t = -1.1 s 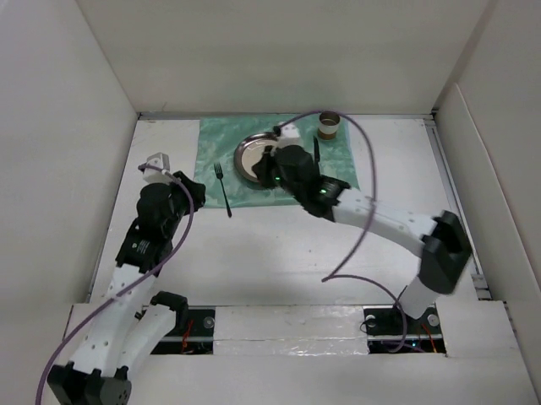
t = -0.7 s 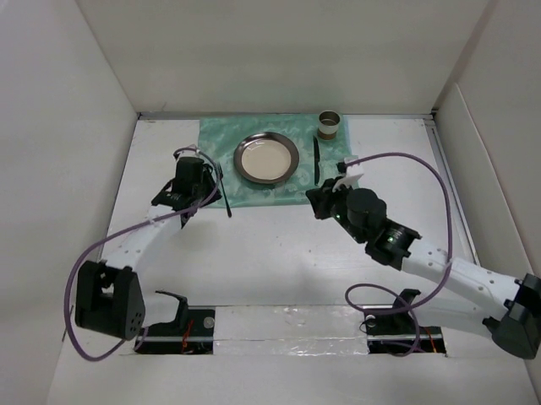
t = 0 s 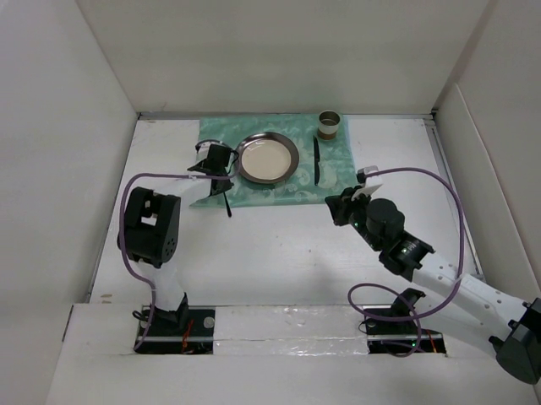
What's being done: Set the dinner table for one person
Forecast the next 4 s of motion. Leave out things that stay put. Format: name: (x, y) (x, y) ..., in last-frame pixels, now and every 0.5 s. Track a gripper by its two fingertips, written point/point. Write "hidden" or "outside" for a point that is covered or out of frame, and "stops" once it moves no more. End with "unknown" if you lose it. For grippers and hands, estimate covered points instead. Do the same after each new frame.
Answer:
dark metal fork: (222, 188) (220, 184) (218, 181) (220, 158) (222, 166) stops
robot's left gripper: (219, 188)/(224, 186) (220, 188)/(224, 186) (217, 185)/(219, 185) (218, 153)/(221, 153) (221, 166)/(223, 166) (221, 165)/(224, 165) (206, 151)/(228, 150) (147, 164)/(176, 157) unknown
robot's right gripper: (326, 196)/(326, 196) (326, 197)/(326, 197) (326, 196)/(326, 196) (327, 196)/(327, 196) (326, 198)/(326, 198) (326, 198)/(326, 198) (323, 197)/(334, 196) (364, 186)/(389, 185) unknown

